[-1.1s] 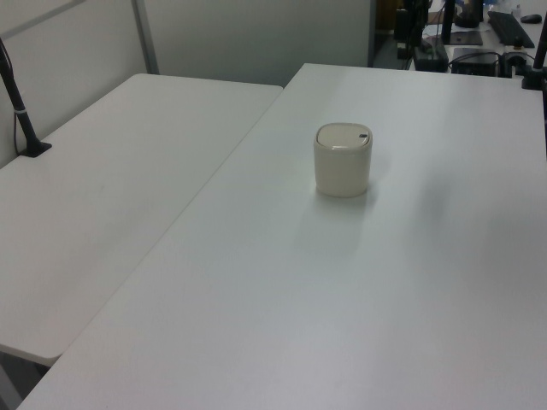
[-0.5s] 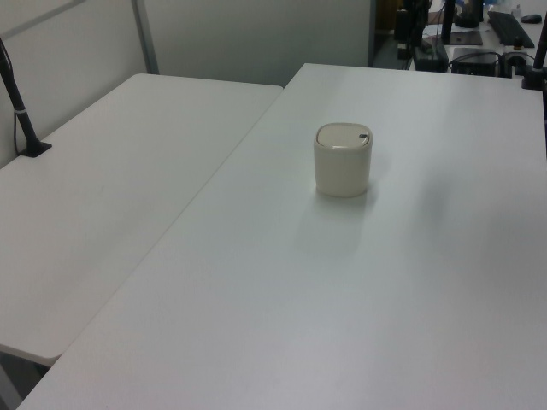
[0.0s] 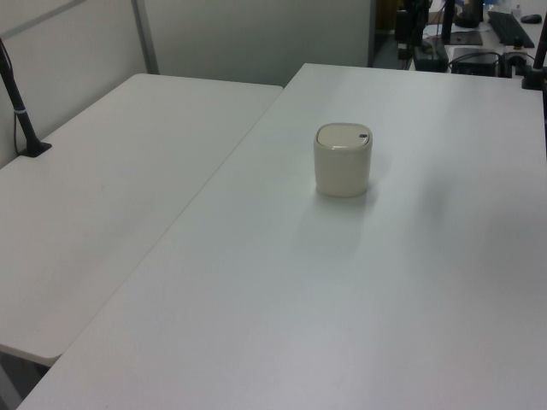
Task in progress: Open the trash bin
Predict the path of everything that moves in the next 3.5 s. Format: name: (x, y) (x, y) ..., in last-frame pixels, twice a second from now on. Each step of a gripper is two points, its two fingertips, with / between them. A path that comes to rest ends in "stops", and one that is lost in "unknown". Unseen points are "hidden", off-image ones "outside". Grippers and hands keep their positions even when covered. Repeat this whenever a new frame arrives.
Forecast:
gripper: (417, 47)/(404, 59) (412, 49)/(403, 61) (404, 67)/(404, 70) (382, 99)/(382, 99) (369, 124)/(369, 124) (350, 134)/(350, 134) (366, 112)/(366, 112) (404, 57)/(396, 68)

